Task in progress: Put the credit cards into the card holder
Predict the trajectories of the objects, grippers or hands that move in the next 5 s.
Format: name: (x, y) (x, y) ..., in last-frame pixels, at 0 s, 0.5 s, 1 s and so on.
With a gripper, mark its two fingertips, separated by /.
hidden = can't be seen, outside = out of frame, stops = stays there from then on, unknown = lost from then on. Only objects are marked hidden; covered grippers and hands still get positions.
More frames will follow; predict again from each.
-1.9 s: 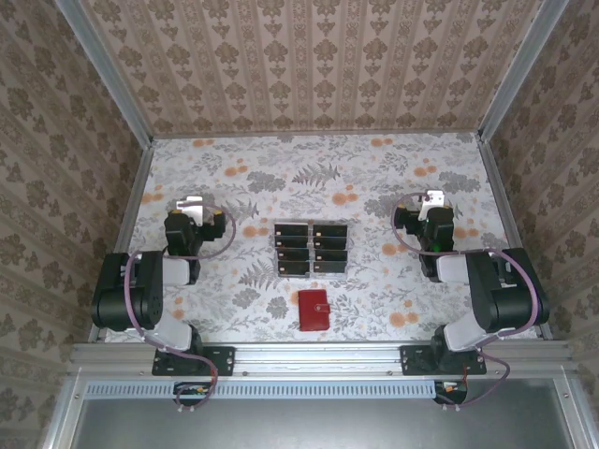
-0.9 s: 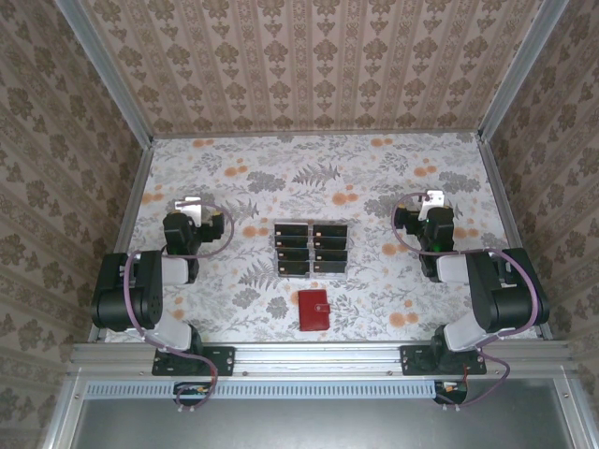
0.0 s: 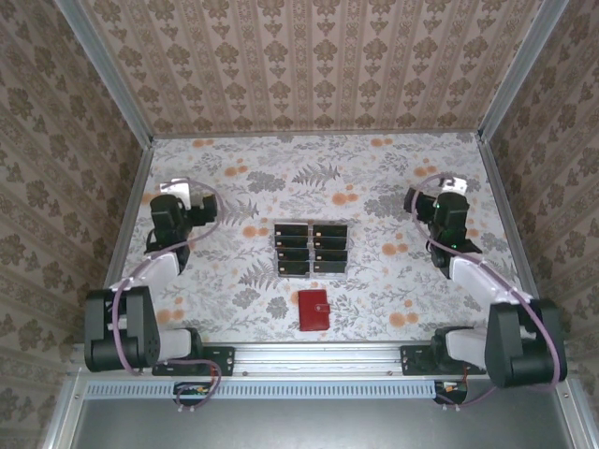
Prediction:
clear rack of black cards: (311, 248) (311, 248) (311, 248) (314, 246) (331, 237) (347, 228) (358, 223) stops
black credit card: (294, 268) (294, 268) (294, 268) (297, 266) (314, 257) (331, 247) (342, 241) stops
robot's left gripper: (174, 197)/(207, 196) (223, 214)/(252, 211) (261, 245)/(287, 245) (277, 243)/(302, 244) (299, 231)/(324, 232) (322, 218)/(345, 220) (312, 216)/(336, 217) (264, 211)/(291, 208) (227, 236)/(256, 228) (220, 240)/(249, 230) (220, 241)/(249, 231)
robot's right gripper: (417, 190)/(450, 199) (388, 202)/(416, 212) (343, 254)/(372, 255) (344, 259)/(374, 260) (367, 240)/(396, 247) (387, 234)/(416, 245) (385, 229)/(413, 239) (341, 281)/(362, 279) (311, 303)/(327, 298) (313, 306)/(328, 301) (317, 306)/(326, 303)

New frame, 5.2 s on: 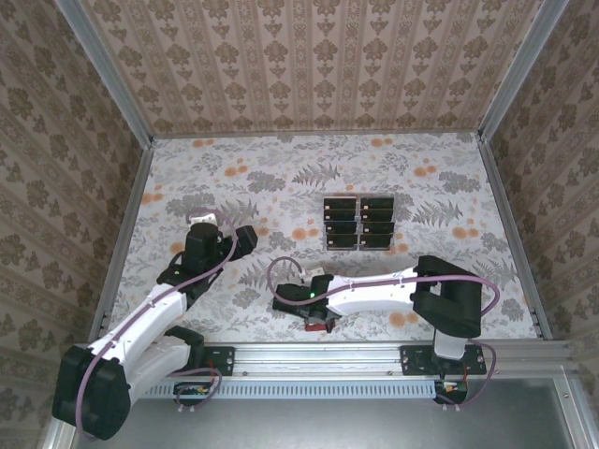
red card holder wallet: (319, 311) (320, 298) (312, 280) (304, 271) (300, 266) (300, 268) (300, 273) stops
robot's left gripper: (221, 241)/(249, 231) (230, 243)/(257, 234) (257, 249)/(281, 242) (267, 252)/(288, 244) (278, 252)/(293, 246) (290, 250)/(293, 249) (291, 253)/(291, 253) (276, 252)/(289, 248) (271, 248)/(289, 245) (279, 251)/(298, 249) (285, 251)/(304, 249)
robot's right gripper: (322, 306)/(325, 305) (326, 292)/(326, 292) (318, 273)/(318, 273) (309, 262)/(309, 262) (307, 260)/(307, 260) (308, 261)/(308, 261) (327, 269)/(327, 269) (317, 267)/(317, 267) (312, 261)/(312, 261) (312, 259)/(312, 259) (310, 257)/(310, 257)

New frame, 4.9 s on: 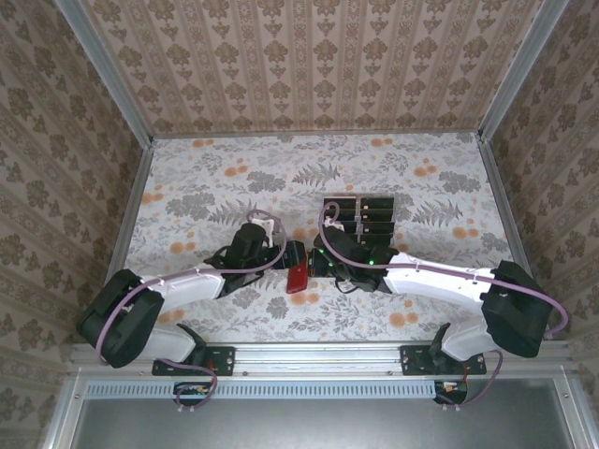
robot's left gripper: (284, 250)/(304, 248) (285, 252)/(304, 250) (280, 251)/(301, 249) (266, 263)/(288, 261) (272, 254)/(294, 252) (278, 252)/(302, 251) (281, 256)/(305, 255) (284, 255)/(308, 254) (272, 258)/(295, 256) (258, 266)/(281, 263) (252, 271)/(276, 269)
robot's right gripper: (311, 259)/(311, 259) (309, 255)/(309, 255) (321, 265)/(321, 265) (326, 268)/(326, 268) (317, 257)/(317, 257) (316, 257)/(316, 257) (316, 258)/(316, 258) (316, 258)/(316, 258) (322, 262)/(322, 262) (336, 269)/(336, 269) (340, 275)/(340, 275)

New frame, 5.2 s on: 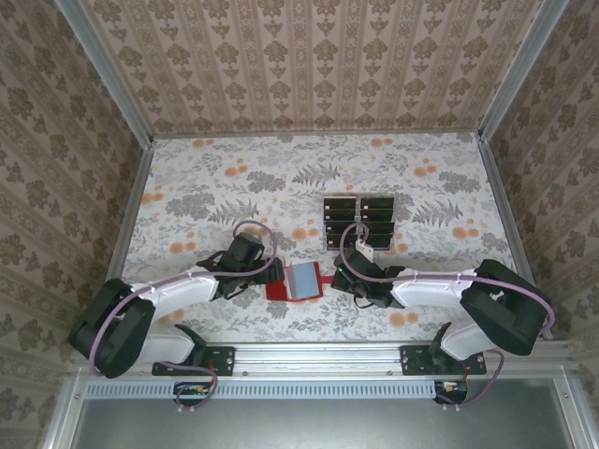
robot's left gripper: (252, 270)/(276, 268) (246, 255)/(273, 254) (262, 246)/(290, 245) (271, 268)/(298, 265) (266, 267)/(294, 266) (259, 258)/(287, 257) (244, 269)/(274, 268) (240, 281)/(269, 281) (241, 276)/(270, 277) (248, 281)/(276, 284) (256, 279)/(284, 284)
robot's right gripper: (340, 275)/(340, 275) (334, 271)/(346, 274) (325, 261)/(339, 264) (319, 262)/(335, 265) (311, 264)/(323, 266) (305, 269)/(316, 271) (302, 270)/(312, 272) (295, 269)/(306, 271) (288, 267)/(300, 271) (284, 265)/(296, 269) (282, 264)/(294, 269)

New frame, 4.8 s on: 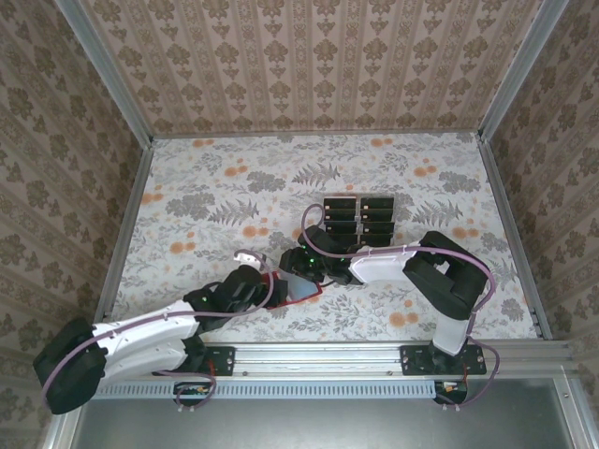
red card holder wallet: (291, 285) (292, 286) (292, 286) (292, 285) (292, 284) (292, 283) (293, 283) (293, 283) (297, 280) (304, 275) (309, 271)
robot's left gripper: (254, 278)/(282, 282) (258, 278)/(287, 284) (258, 278)/(286, 284) (259, 276)/(287, 282) (260, 276)/(286, 282) (260, 276)/(286, 281) (255, 273)/(285, 279) (225, 262)/(257, 261) (223, 267)/(256, 264) (232, 265)/(264, 264) (235, 257)/(266, 254)
robot's right gripper: (283, 264)/(295, 269) (281, 264)/(293, 270) (282, 264)/(295, 269) (288, 263)/(301, 268) (294, 267)/(308, 272) (295, 268)/(309, 272) (287, 269)/(300, 273) (268, 273)/(283, 276) (264, 278)/(279, 281) (277, 266)/(293, 270) (287, 237)/(304, 239)

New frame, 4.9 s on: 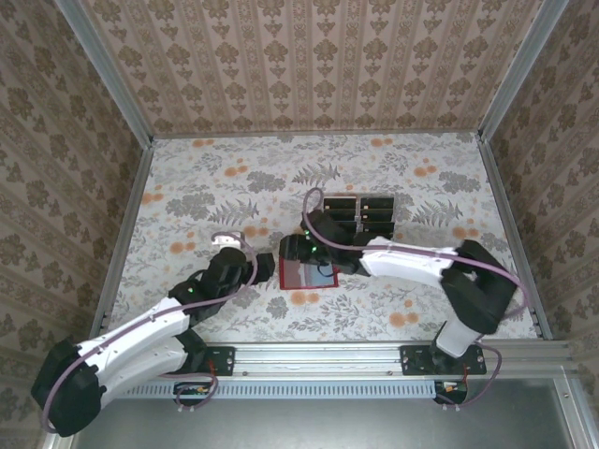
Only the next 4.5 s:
black credit card: (342, 241) (342, 241) (342, 241) (342, 241) (342, 241) (342, 241) (340, 240) (339, 239) (336, 237) (329, 233)
robot's left gripper: (235, 258)/(267, 255) (241, 250)/(272, 248) (253, 242)/(283, 241) (252, 242)/(282, 241) (247, 242)/(278, 240) (244, 246)/(274, 243) stops
robot's right gripper: (283, 248)/(300, 251) (308, 213)/(330, 208) (330, 220)/(351, 206) (341, 224)/(356, 213) (338, 233)/(347, 222) (336, 236)/(342, 227) (336, 235)/(342, 227) (338, 236)/(341, 231) (338, 232)/(339, 232) (331, 229)/(331, 229)

